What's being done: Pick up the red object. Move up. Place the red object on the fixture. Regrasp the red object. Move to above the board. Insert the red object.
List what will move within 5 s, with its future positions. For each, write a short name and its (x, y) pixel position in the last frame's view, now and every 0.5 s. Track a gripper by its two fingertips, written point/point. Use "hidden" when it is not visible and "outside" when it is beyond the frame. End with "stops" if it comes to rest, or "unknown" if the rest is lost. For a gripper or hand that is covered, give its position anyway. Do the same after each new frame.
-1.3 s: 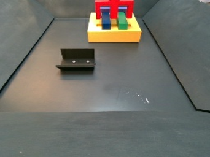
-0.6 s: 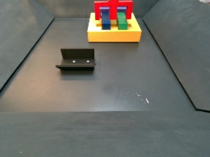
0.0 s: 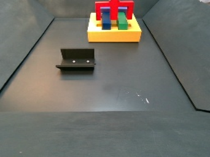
red three-legged block: (114, 7) (114, 6) (115, 13) (114, 14) (114, 14) (114, 14) (114, 14) (115, 14) (114, 14) (114, 15) (114, 17)
gripper: (109, 0)/outside outside (109, 7)/(118, 6) (110, 7)/(118, 7) (109, 7)/(118, 8) (109, 8)/(117, 8) (110, 9)/(118, 8) (110, 8)/(118, 8) (108, 9)/(117, 8) (109, 8)/(118, 8) (109, 11)/(117, 12)

